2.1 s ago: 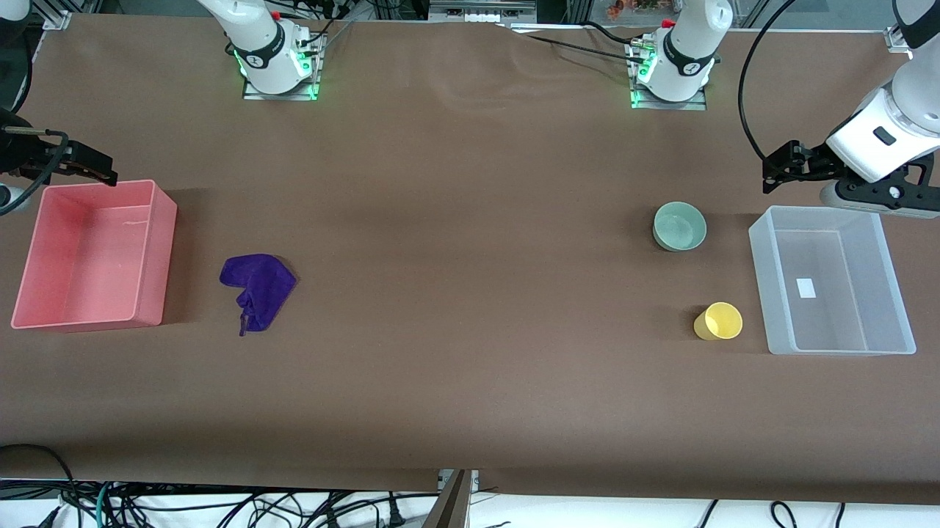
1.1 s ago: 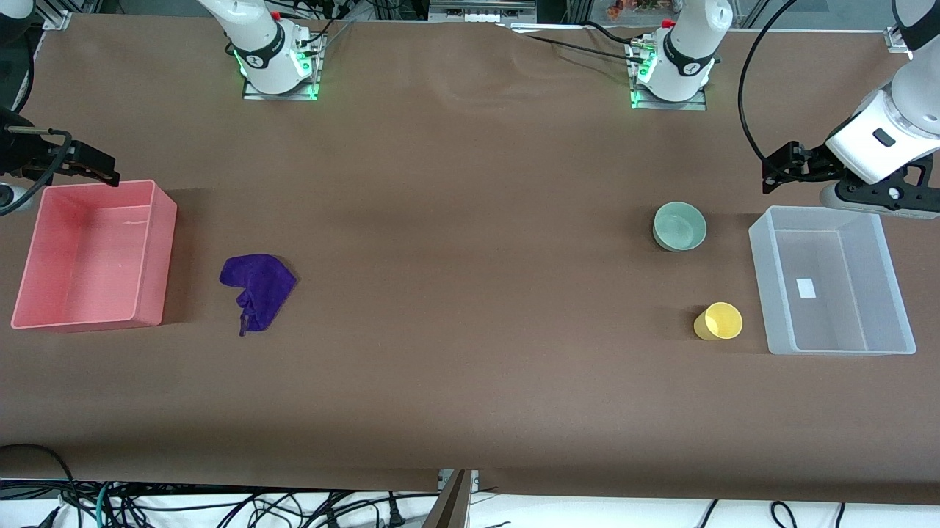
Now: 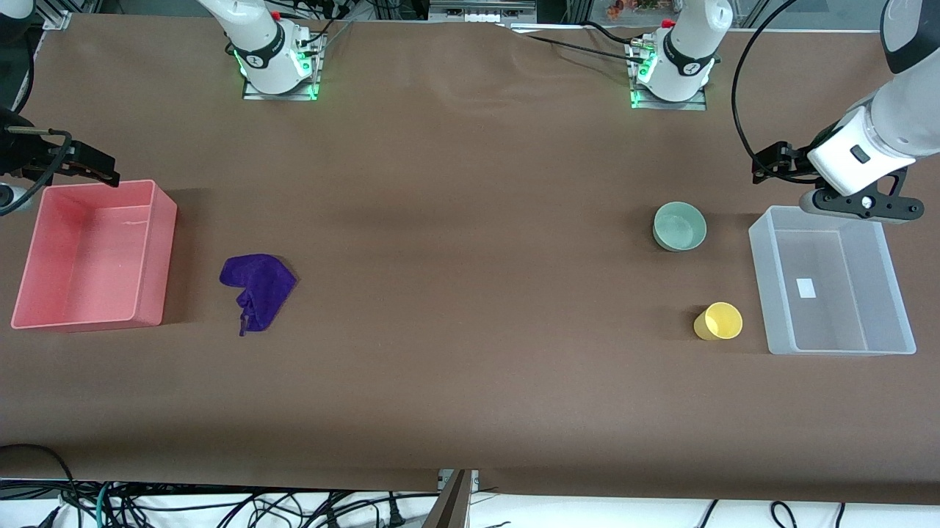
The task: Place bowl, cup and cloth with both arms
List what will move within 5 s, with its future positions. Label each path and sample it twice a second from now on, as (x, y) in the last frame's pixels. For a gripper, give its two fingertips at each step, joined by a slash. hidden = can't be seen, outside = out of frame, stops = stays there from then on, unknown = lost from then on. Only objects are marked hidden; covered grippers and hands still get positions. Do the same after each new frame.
green bowl: (679, 226) (679, 226) (679, 226) (679, 226) (679, 228) (698, 232) (767, 232) (832, 234) (811, 268) stops
purple cloth: (258, 289) (258, 289) (258, 289) (258, 289) (258, 289) (258, 289) (258, 289) (258, 289) (258, 289) (250, 290) (189, 270)
robot's left gripper: (757, 178)/(813, 185) (751, 174)/(805, 182) (716, 203)/(760, 219) (678, 222)/(713, 241) (679, 238)/(700, 252) (697, 252)/(698, 253) (752, 235)/(753, 237) (853, 255)/(855, 256) (830, 277)/(839, 284) (837, 263)/(873, 289) (748, 286)/(782, 319)
robot's right gripper: (53, 180)/(114, 181) (53, 180)/(114, 181) (53, 180)/(115, 181) (64, 185)/(125, 186) (128, 232)/(181, 229) (170, 265)/(219, 260) (192, 285)/(237, 280) (231, 309)/(272, 303) (230, 292)/(267, 289) (243, 289)/(256, 288) (189, 275)/(192, 274)

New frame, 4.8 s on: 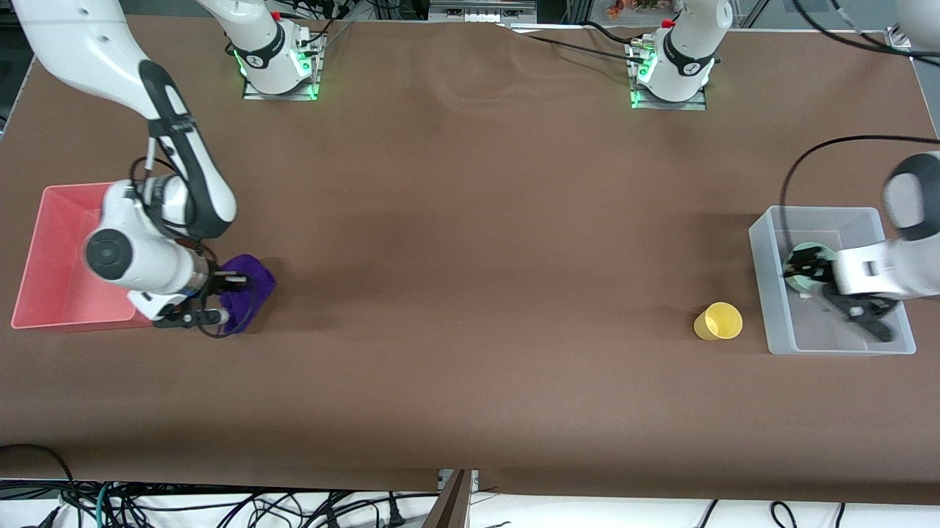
yellow cup: (718, 321) (718, 321) (718, 321) (726, 318) (780, 281) (815, 256) stops
purple cloth: (241, 290) (112, 239) (104, 239) (113, 245) (121, 251) stops
robot's left gripper: (783, 274)/(821, 304) (730, 303)/(760, 337) (723, 322)/(747, 349) (732, 335)/(733, 337) (795, 292)/(797, 293) (850, 259)/(851, 260) (834, 264)/(836, 265) (830, 259)/(847, 274) (830, 229)/(870, 260) (795, 206)/(848, 224) (790, 194)/(847, 198)
robot's right gripper: (231, 288)/(235, 287) (101, 239)/(105, 238) (76, 233)/(79, 232) (119, 245)/(122, 244) (77, 251)/(105, 246) (44, 218)/(98, 205) (58, 191)/(117, 184) (28, 164)/(93, 159) stops

